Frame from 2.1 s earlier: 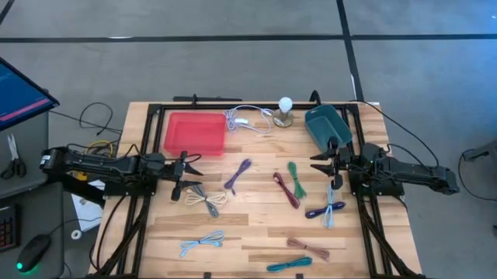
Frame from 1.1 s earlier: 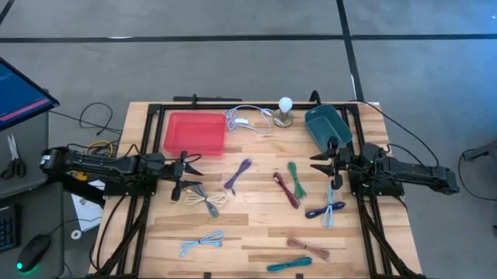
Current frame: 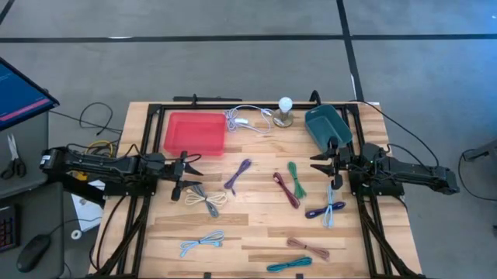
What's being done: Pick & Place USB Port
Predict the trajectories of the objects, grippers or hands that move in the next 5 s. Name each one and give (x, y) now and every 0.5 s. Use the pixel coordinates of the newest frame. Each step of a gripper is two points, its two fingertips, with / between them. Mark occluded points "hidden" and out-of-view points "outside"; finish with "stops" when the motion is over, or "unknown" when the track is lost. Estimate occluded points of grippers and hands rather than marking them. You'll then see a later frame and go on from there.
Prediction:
robot's right gripper: (310, 164)/(310, 158) (310, 164)/(310, 158) (310, 164)/(310, 158) (310, 164)/(310, 158) (310, 164)/(310, 158) (317, 157)/(317, 151) (317, 149)/(317, 144) (319, 142)/(320, 138) (308, 150)/(310, 147) (311, 151)/(314, 149) (296, 165)/(299, 163)

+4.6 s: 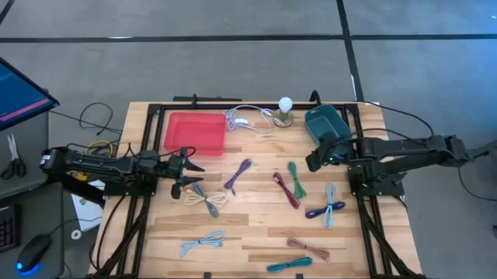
green coiled USB cable: (297, 181) (297, 181) (297, 181) (298, 180) (298, 177) (299, 168) (312, 153) (325, 139) (335, 129) (330, 133) (326, 135)
robot's right gripper: (310, 152)/(313, 151) (292, 166)/(294, 164) (290, 175)/(294, 172) (288, 179)/(295, 173) (290, 174)/(291, 174) (291, 161)/(291, 161) (309, 139)/(309, 139) (323, 118)/(323, 118) (332, 119)/(332, 119) (324, 123)/(324, 123) (321, 129)/(322, 129)

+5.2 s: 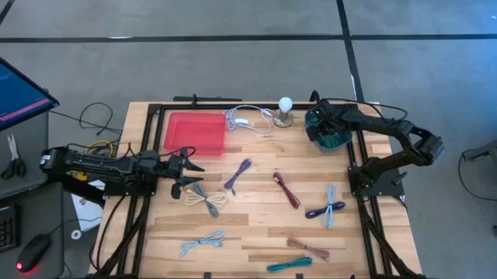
robot's right gripper: (320, 128)/(321, 128) (317, 130)/(321, 128) (298, 132)/(301, 130) (293, 151)/(296, 148) (280, 152)/(280, 149) (290, 163)/(289, 160) (294, 167)/(294, 164) (291, 171)/(290, 168) (286, 167)/(286, 164) (287, 164)/(287, 162) (291, 171)/(293, 167)

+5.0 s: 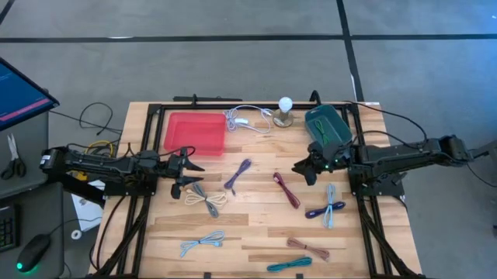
maroon coiled USB cable: (287, 191) (287, 191) (287, 191) (287, 191) (284, 187) (279, 172) (274, 159) (259, 156) (238, 162) (225, 159) (220, 157)
robot's left gripper: (205, 171)/(204, 179) (205, 171)/(204, 179) (205, 171)/(204, 179) (205, 171)/(204, 179) (205, 171)/(204, 179) (205, 167)/(204, 174) (205, 167)/(204, 174) (205, 161)/(205, 169) (205, 157)/(206, 164) (208, 156)/(208, 163) (209, 155)/(210, 163)
robot's right gripper: (291, 171)/(293, 167) (290, 178)/(293, 174) (285, 185)/(290, 180) (281, 197)/(284, 192) (283, 193)/(283, 193) (278, 174)/(278, 174) (272, 159)/(272, 158) (258, 161)/(258, 161) (236, 164)/(236, 164) (221, 162)/(221, 162) (218, 160)/(218, 160)

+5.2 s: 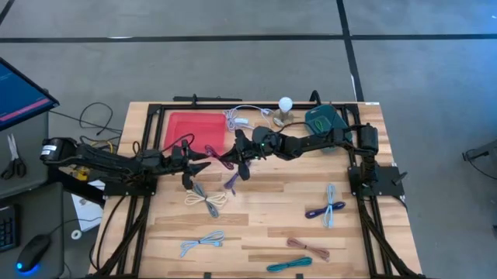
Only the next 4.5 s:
maroon coiled USB cable: (220, 157) (220, 157) (220, 157) (221, 156) (219, 153) (214, 147) (202, 137) (195, 129) stops
robot's left gripper: (211, 156)/(211, 162) (221, 152)/(222, 157) (222, 154)/(223, 156) (222, 155)/(223, 156) (222, 154)/(222, 155) (218, 145)/(218, 146) (205, 136)/(205, 137) (196, 128)/(197, 128) stops
robot's right gripper: (218, 161)/(218, 161) (219, 161)/(219, 161) (219, 162)/(219, 162) (219, 162)/(219, 161) (221, 161)/(221, 158) (235, 161)/(234, 157) (264, 151)/(264, 148) (274, 150)/(275, 147) stops

